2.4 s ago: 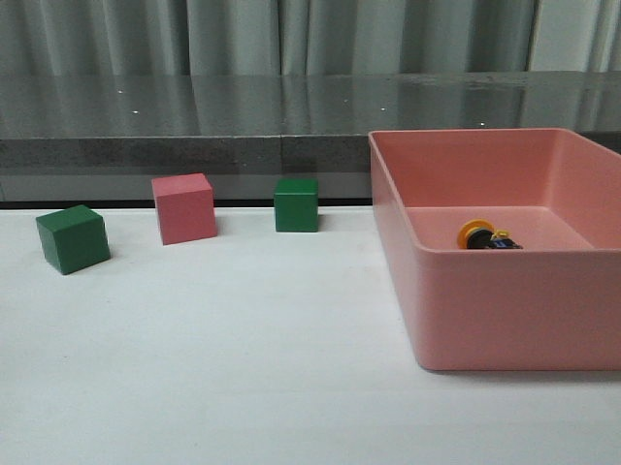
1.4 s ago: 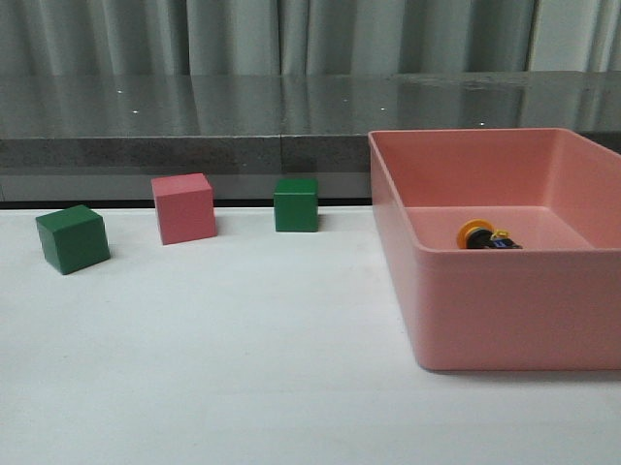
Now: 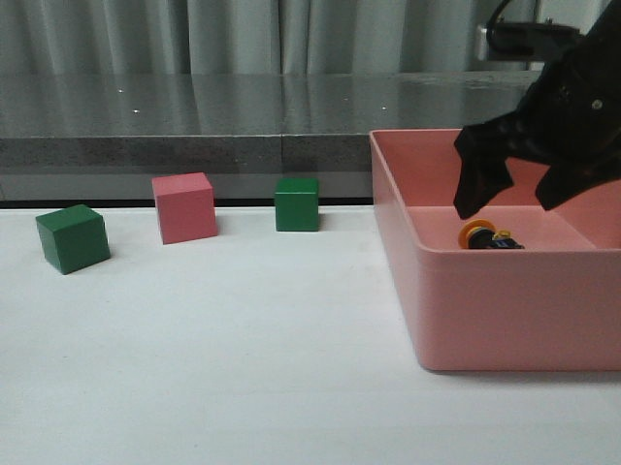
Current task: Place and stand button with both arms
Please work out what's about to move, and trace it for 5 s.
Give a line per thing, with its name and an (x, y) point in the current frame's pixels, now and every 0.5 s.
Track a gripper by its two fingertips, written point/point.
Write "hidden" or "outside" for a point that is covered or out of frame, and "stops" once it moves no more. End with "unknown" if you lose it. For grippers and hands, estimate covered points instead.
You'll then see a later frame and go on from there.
yellow-capped push button: (492, 242) (490, 243) (426, 105) (271, 212) (211, 278) (213, 297) stops
robot's right gripper: (469, 207)/(534, 203) (481, 249)/(509, 247) (416, 104)/(440, 99) (238, 175)/(246, 159) (213, 281)/(218, 261) (213, 199)/(221, 186) outside outside stops

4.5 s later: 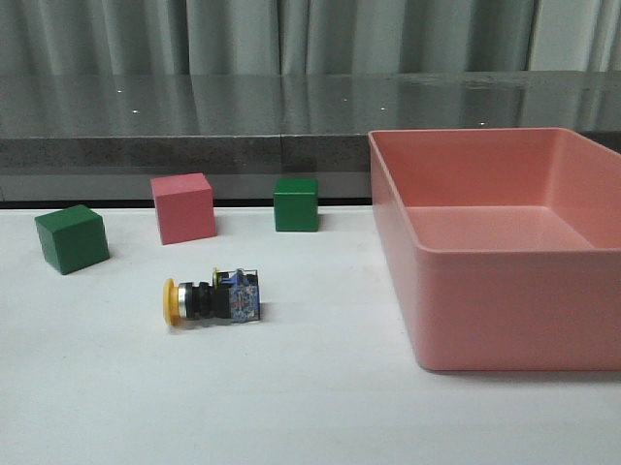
yellow-capped push button: (213, 297) (213, 297) (213, 297) (213, 297) (213, 297) (213, 297) (213, 297) (213, 297) (214, 297) (210, 275) (191, 191)
robot's left gripper: outside outside outside outside/(22, 152) (145, 105)/(143, 115) (167, 170)/(162, 181) (173, 191)/(165, 205) (188, 243)/(183, 266) (210, 284)/(209, 308) (215, 303)/(214, 322) (164, 157)/(160, 180)

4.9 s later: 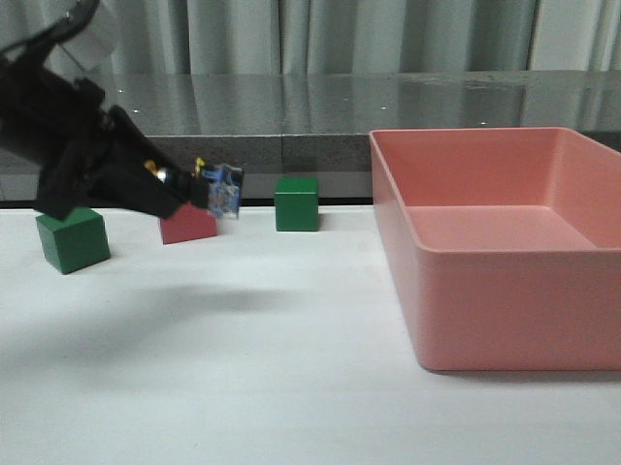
yellow-capped push button: (194, 185) (177, 216) (160, 248) (150, 267) stops
robot's left gripper: (187, 190)/(186, 210) (99, 149)/(77, 172) (149, 212)/(127, 235) (148, 234)/(124, 257) (163, 223)/(119, 266) outside outside outside stops

